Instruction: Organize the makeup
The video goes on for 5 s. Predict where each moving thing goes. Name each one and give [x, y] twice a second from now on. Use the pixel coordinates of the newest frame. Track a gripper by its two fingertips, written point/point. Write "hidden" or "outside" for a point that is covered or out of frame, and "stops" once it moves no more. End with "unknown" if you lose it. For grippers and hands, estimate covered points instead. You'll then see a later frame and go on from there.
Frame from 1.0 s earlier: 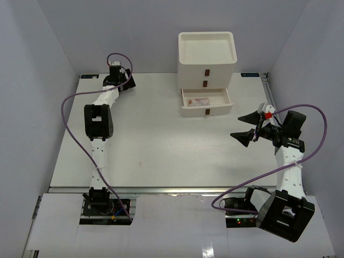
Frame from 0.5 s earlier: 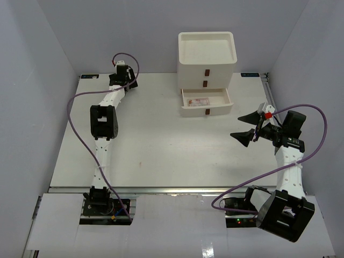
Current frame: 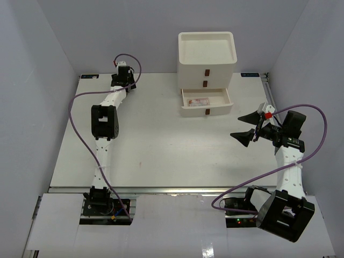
pink and white makeup packet: hidden hidden [167, 88] [191, 95] hidden [198, 98] [198, 98] [198, 98] [198, 97] [197, 95] hidden
white drawer with brown handle: [206, 103] [206, 103] [206, 103] [206, 103] [206, 103] [206, 103] [206, 103] [206, 103] [206, 101] [204, 95] [203, 92]
robot's left gripper: [119, 88]/[130, 86] [124, 99]/[134, 96] [164, 96]/[174, 101] [192, 92]/[197, 103] [197, 91]/[202, 105] [193, 92]/[200, 106] [160, 101]/[172, 110] [144, 118]/[158, 127] [141, 117]/[155, 125] stops
robot's right gripper: [230, 133]/[238, 118] [231, 133]/[239, 118] [232, 132]/[241, 117] [235, 131]/[244, 116] [236, 131]/[246, 117] [235, 133]/[244, 119] [214, 142]/[215, 135] [210, 132]/[210, 128] [205, 120]/[205, 115] [199, 109]/[202, 96] [200, 110]/[205, 96]

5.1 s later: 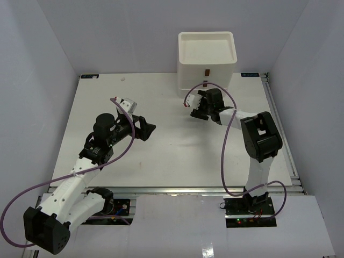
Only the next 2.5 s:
robot's left gripper: [141, 118]/[155, 126] [144, 119]/[158, 127] [144, 119]/[158, 127] [144, 119]/[158, 127] [147, 121]/[160, 130] [147, 122]/[159, 133]
robot's right gripper: [200, 112]/[206, 98] [210, 112]/[212, 100] [207, 107]/[211, 96] [206, 108]/[211, 95] [221, 108]/[234, 94] [233, 132]/[250, 125]

